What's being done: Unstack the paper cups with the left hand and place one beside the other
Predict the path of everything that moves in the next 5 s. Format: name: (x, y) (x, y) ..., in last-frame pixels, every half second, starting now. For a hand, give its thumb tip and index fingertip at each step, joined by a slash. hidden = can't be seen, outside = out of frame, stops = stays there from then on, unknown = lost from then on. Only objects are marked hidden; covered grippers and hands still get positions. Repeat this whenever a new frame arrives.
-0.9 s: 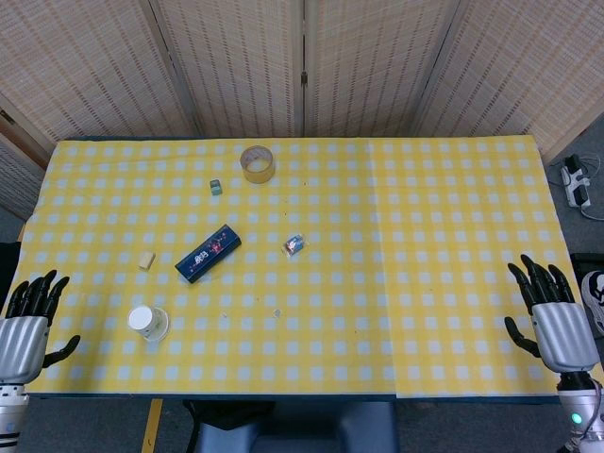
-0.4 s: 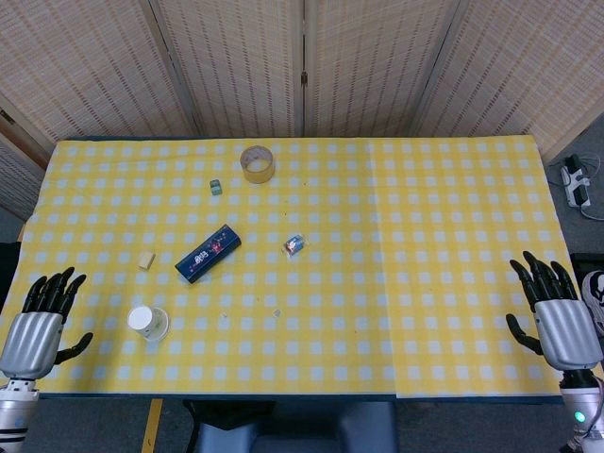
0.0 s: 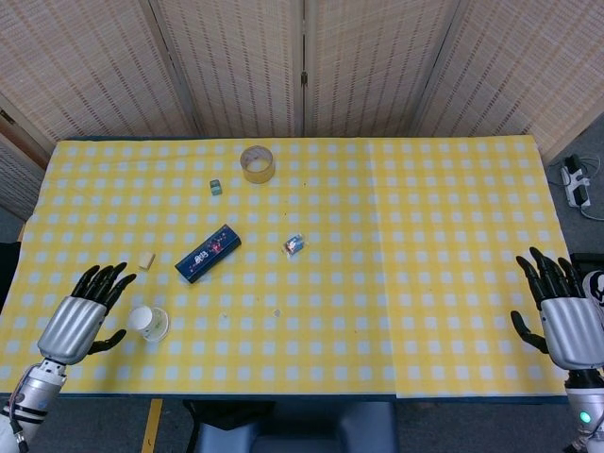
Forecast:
white paper cup: (148, 323) (148, 323) (148, 323) (148, 323) (148, 322) (147, 318) (147, 306) (172, 304) (199, 317) (194, 318) (192, 320)
left robot hand: (125, 331)/(135, 276) (138, 338)/(159, 289) (138, 336)/(156, 296) (138, 334)/(154, 302) (138, 332)/(151, 304) (136, 328)/(148, 301) (136, 319)/(150, 290) (160, 318)/(175, 289) (187, 328)/(205, 302) (186, 329)/(205, 304) (182, 330)/(207, 295)

